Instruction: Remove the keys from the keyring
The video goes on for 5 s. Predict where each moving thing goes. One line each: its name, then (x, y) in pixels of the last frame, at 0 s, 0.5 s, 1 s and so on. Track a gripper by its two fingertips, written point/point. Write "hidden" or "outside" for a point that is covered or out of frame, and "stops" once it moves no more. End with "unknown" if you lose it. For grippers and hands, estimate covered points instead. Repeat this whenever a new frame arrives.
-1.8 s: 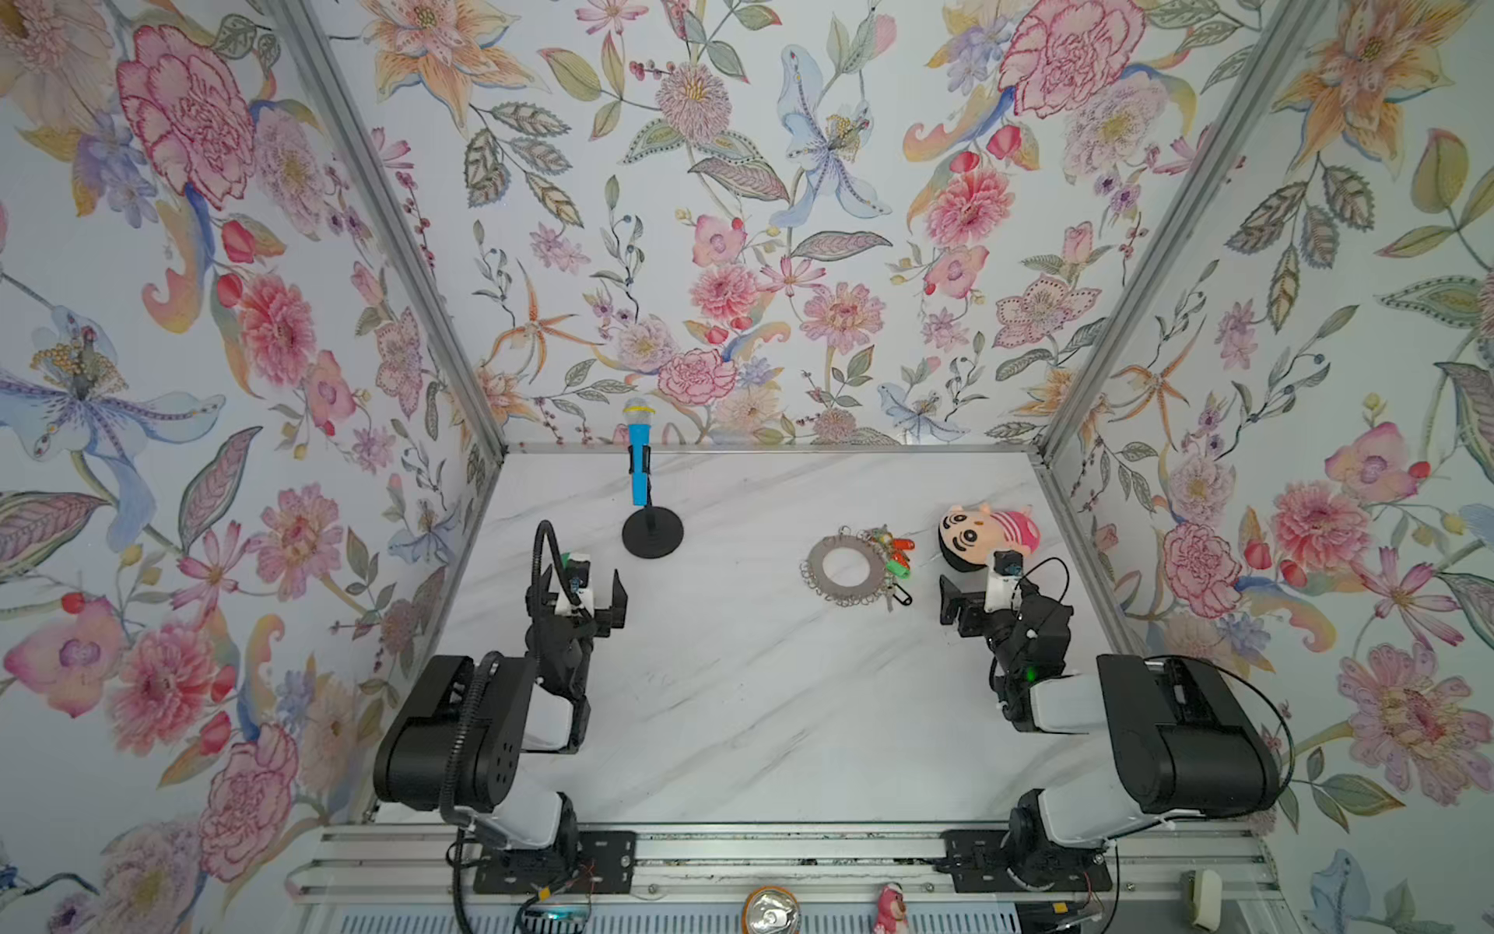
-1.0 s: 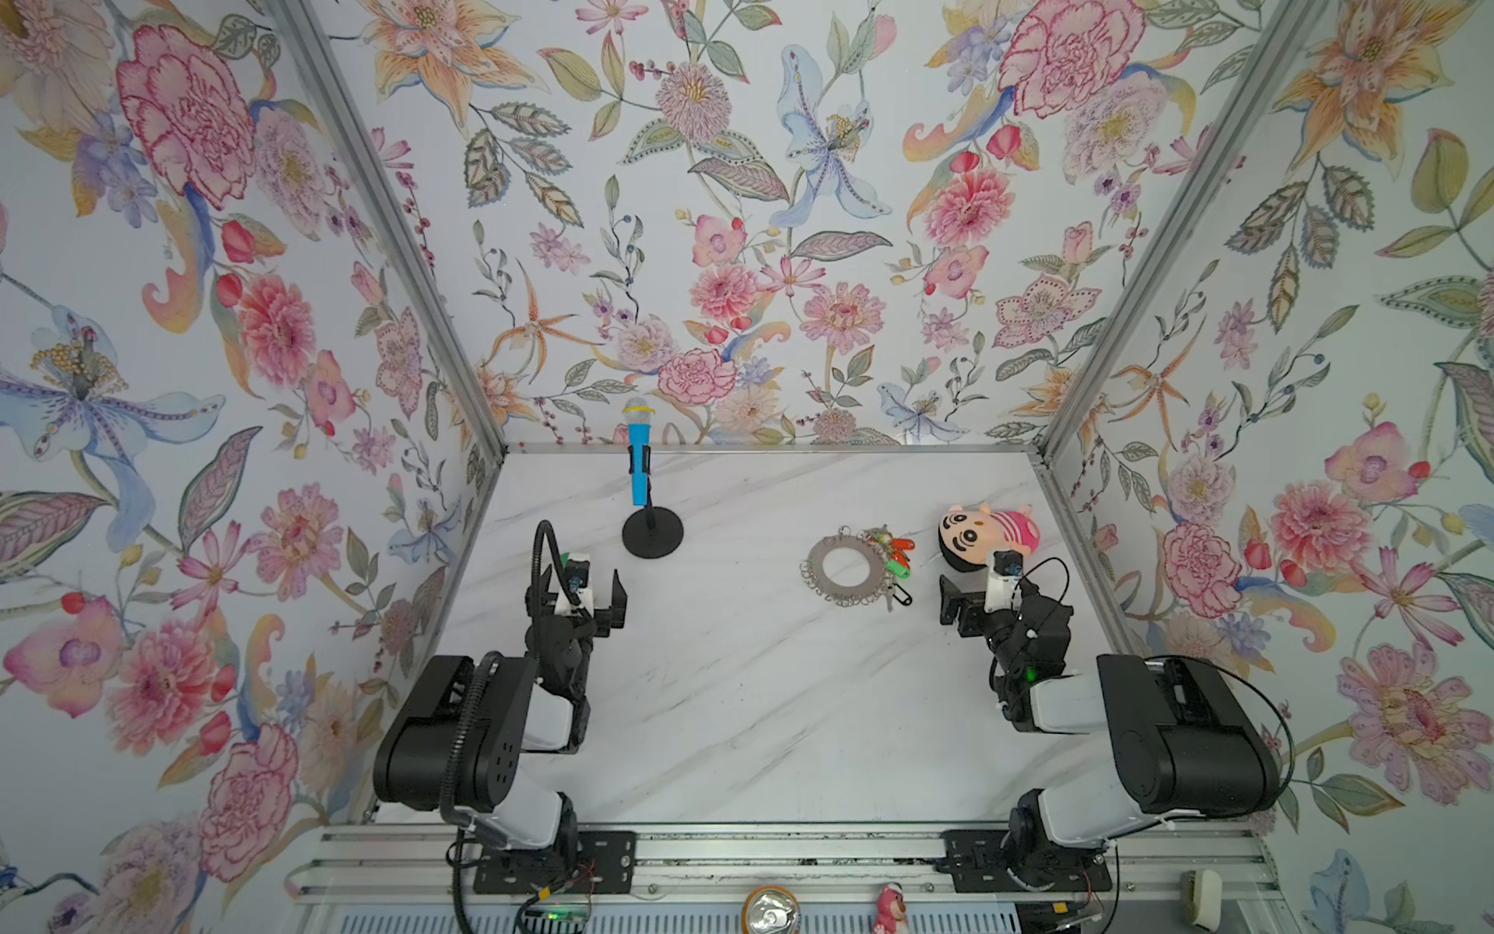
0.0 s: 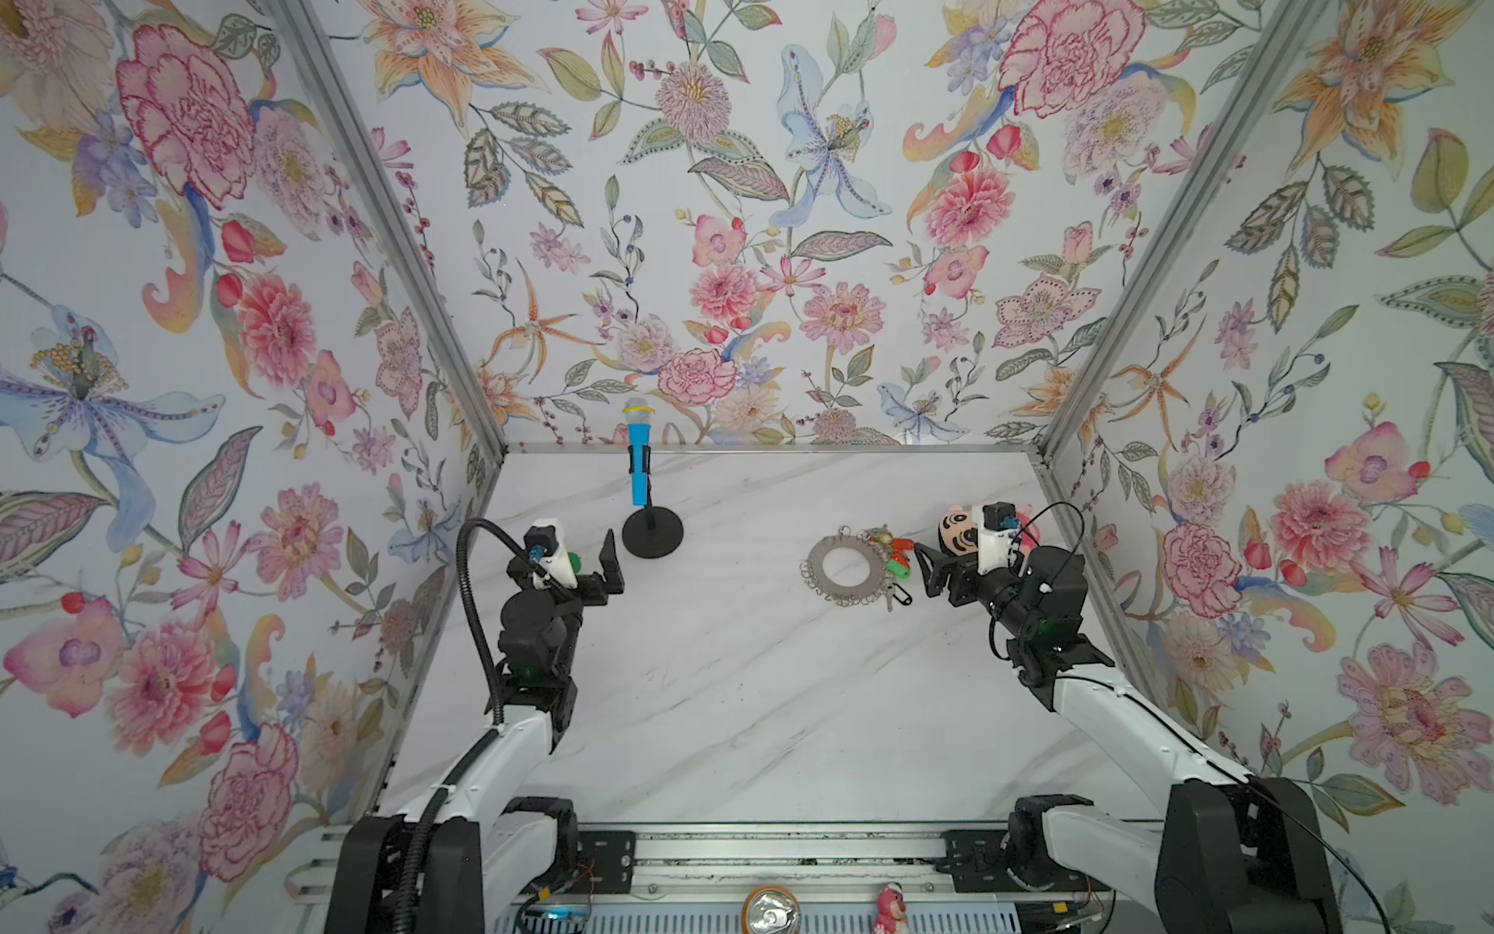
metal disc keyring with tagged keys: (854, 567) (854, 567) (852, 568) (838, 568) (825, 569) (815, 570) (809, 570) stops
robot's left gripper: (549, 535)/(612, 533) (652, 551)/(699, 553) (707, 546)/(748, 545) (720, 550)/(760, 547) (731, 560)/(774, 555) (733, 584)/(774, 576) (741, 576)/(777, 567) (753, 575)/(783, 567) (766, 567)/(789, 560) (739, 542)/(773, 541) (740, 550)/(773, 549)
robot's right gripper: (917, 546)/(969, 533) (893, 562)/(931, 564) (884, 551)/(916, 558) (870, 554)/(898, 560) (852, 562)/(874, 564) (823, 577)/(842, 578) (816, 582)/(834, 581) stops

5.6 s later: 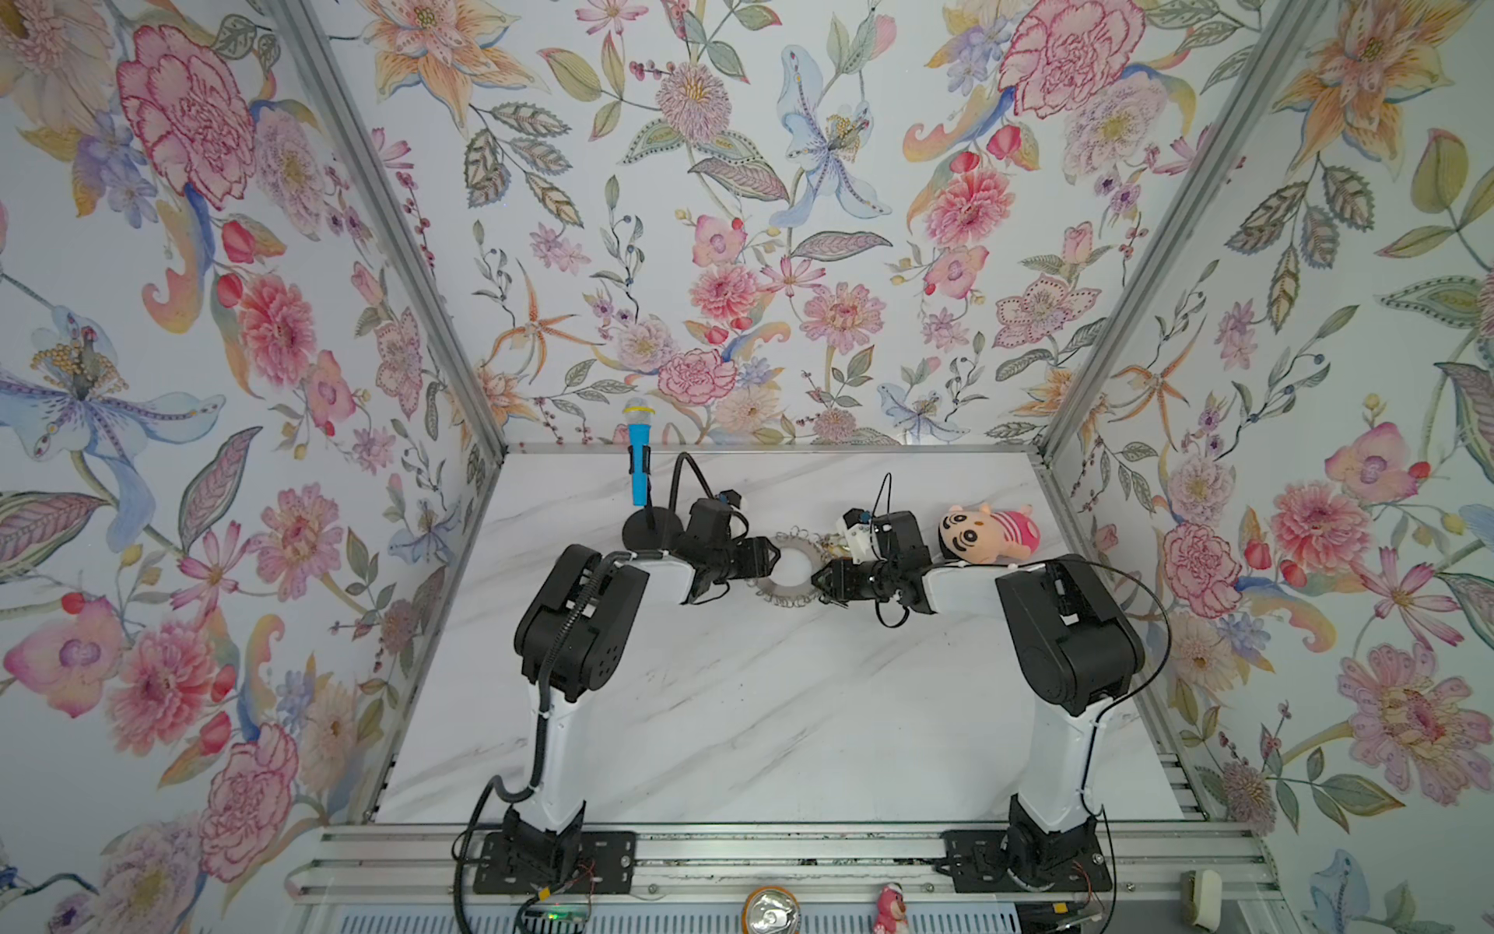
metal disc keyring with tagged keys: (798, 567) (803, 564) (805, 563) (807, 566) (810, 566) (813, 559) (815, 544) (814, 520) (811, 496) (808, 472) (808, 473)
robot's left gripper: (754, 556)/(781, 554) (760, 546)/(783, 541) (768, 542)/(785, 538) (771, 551)/(784, 549) (778, 554)/(779, 553) (782, 551)/(783, 551) (780, 529)/(781, 528) (770, 501)/(771, 501) (761, 470)/(762, 470) stops
robot's right gripper: (811, 581)/(825, 581) (816, 580)/(828, 580) (819, 581)/(830, 581) (820, 581)/(831, 582) (825, 581)/(837, 582) (829, 582)/(847, 585) (834, 552)/(850, 555) (854, 533)/(870, 528) (859, 587)/(871, 567) (855, 569)/(866, 550) (845, 538)/(854, 523)

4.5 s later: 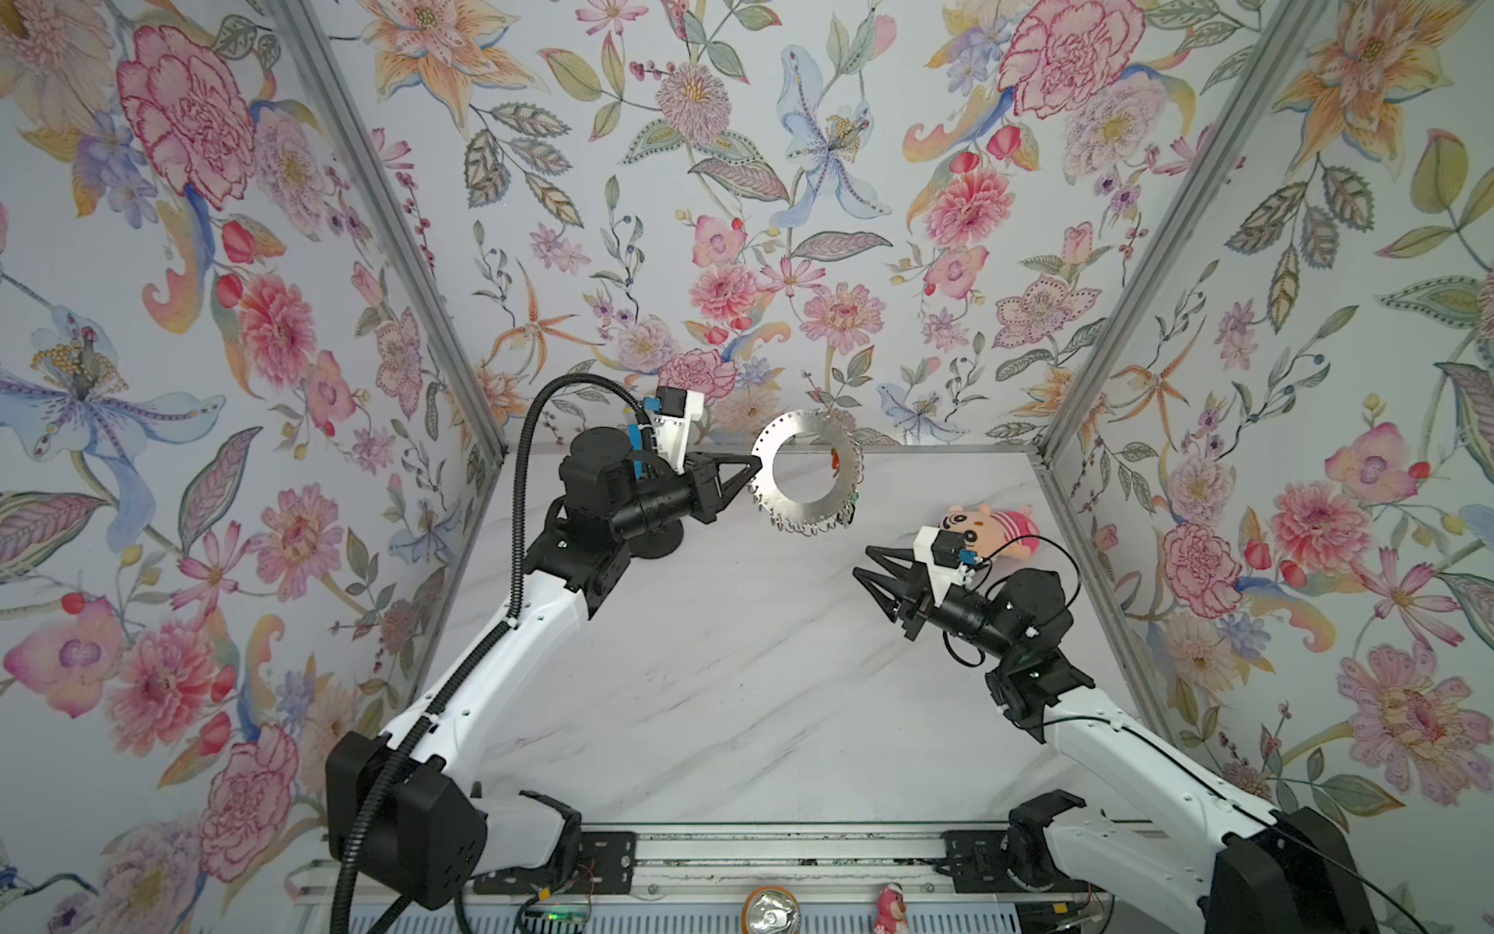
metal disc keyring with tagged keys: (808, 472) (808, 473) (808, 476) (803, 474) (801, 474) (796, 478) (791, 481) (789, 509) (852, 556) (836, 565) (817, 563)
robot's left gripper: (757, 460)/(759, 461) (757, 463)/(758, 464) (756, 465)/(757, 465) (752, 463)/(753, 464) (751, 463)/(753, 463) (746, 462)/(748, 463) (742, 471)/(743, 471) (736, 502)/(740, 503) (721, 514)/(740, 519) (710, 488)/(737, 509) (733, 510)/(756, 542)
robot's right gripper: (855, 569)/(866, 550) (845, 538)/(854, 523) (842, 526)/(851, 512) (837, 528)/(842, 517) (830, 526)/(835, 514) (830, 517)/(831, 515) (845, 516)/(846, 515) (849, 513)/(849, 511) (851, 502)/(852, 500) (841, 520)/(841, 519) (820, 535)/(821, 533)

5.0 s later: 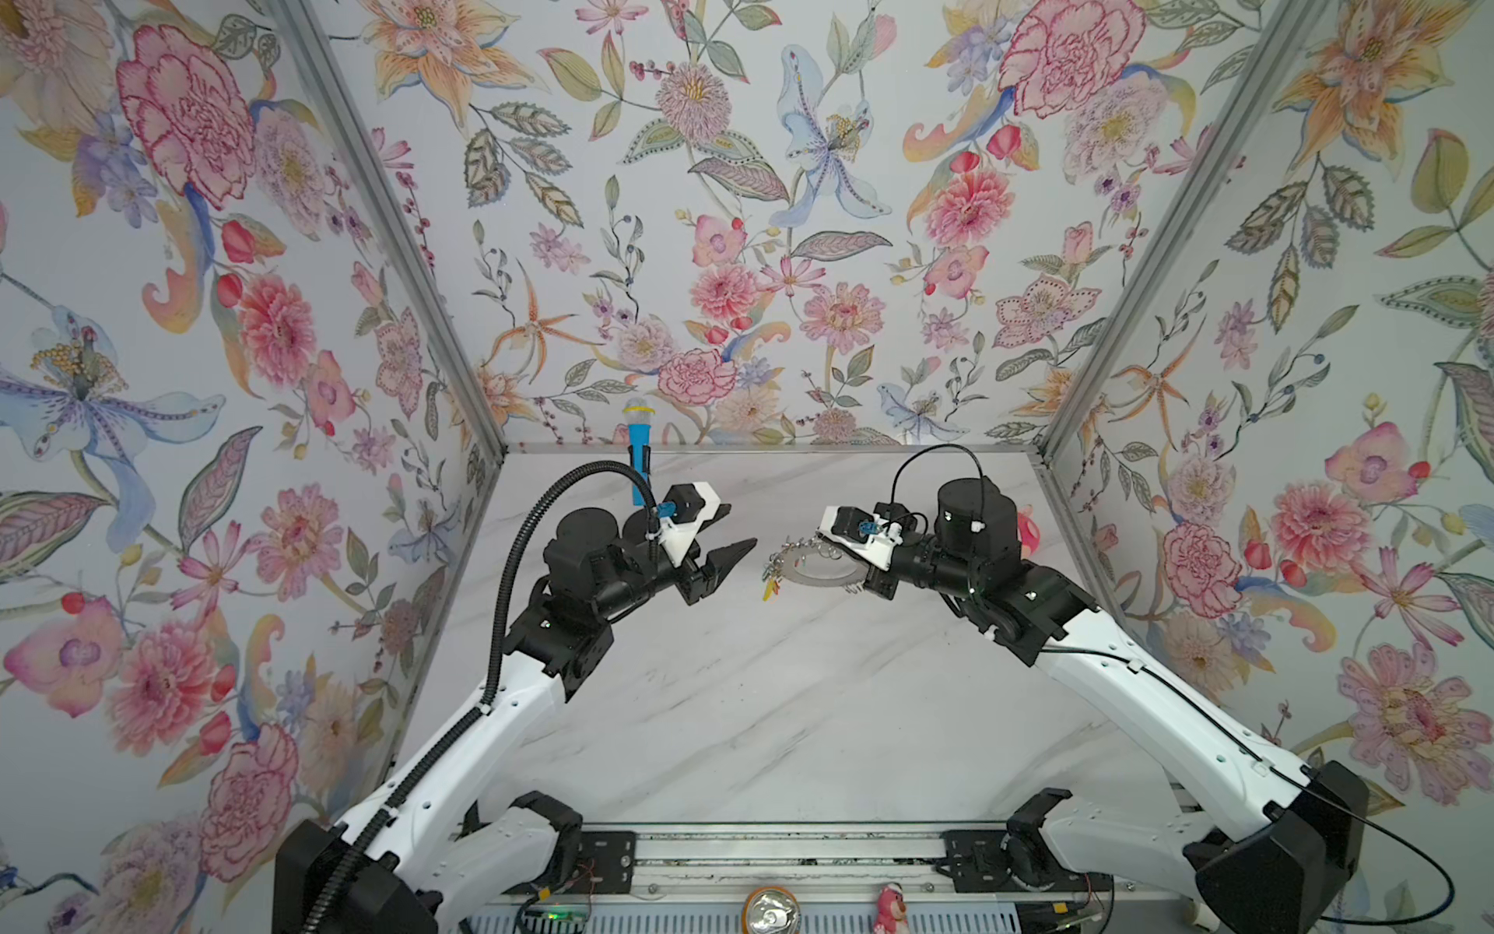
metal disc keyring with tagged keys: (817, 563) (803, 587) (803, 586) (805, 595) (814, 594) (822, 593) (832, 599) (843, 606) (843, 611) (833, 614) (830, 612)
robot's left gripper: (733, 510)/(756, 542) (782, 539)/(797, 564) (789, 539)/(796, 551) (797, 546)/(799, 549) (803, 546)/(803, 547) (810, 541)/(810, 542) (811, 539)/(811, 539) (809, 541)/(815, 552) (814, 521)/(827, 550) (814, 545)/(827, 574) (821, 551)/(829, 567)
robot's right gripper: (820, 535)/(821, 533) (805, 544)/(805, 543) (805, 544)/(805, 542) (806, 543)/(806, 541) (819, 544)/(820, 542) (833, 543)/(834, 541) (829, 545)/(830, 543) (837, 555)/(838, 553) stops

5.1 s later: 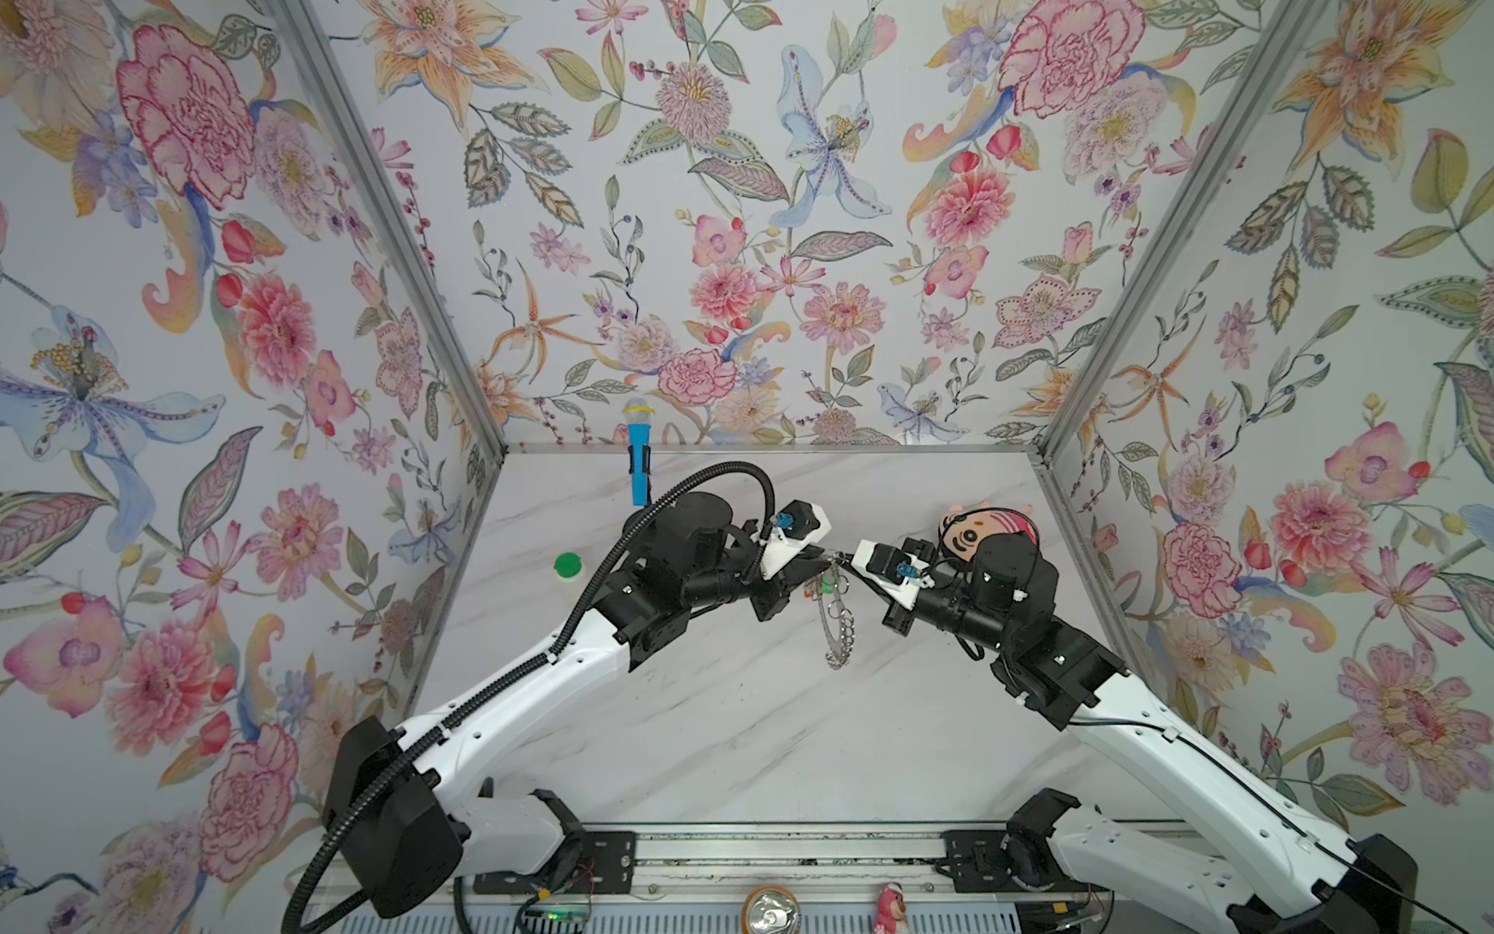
robot's left gripper: (823, 554)/(829, 565) (829, 558)/(830, 562) (831, 561)/(831, 562) (828, 557)/(828, 558) (828, 556)/(828, 557) (828, 560)/(828, 561) (830, 566)/(830, 567) (831, 568)/(831, 569) (832, 578)/(832, 579) stops

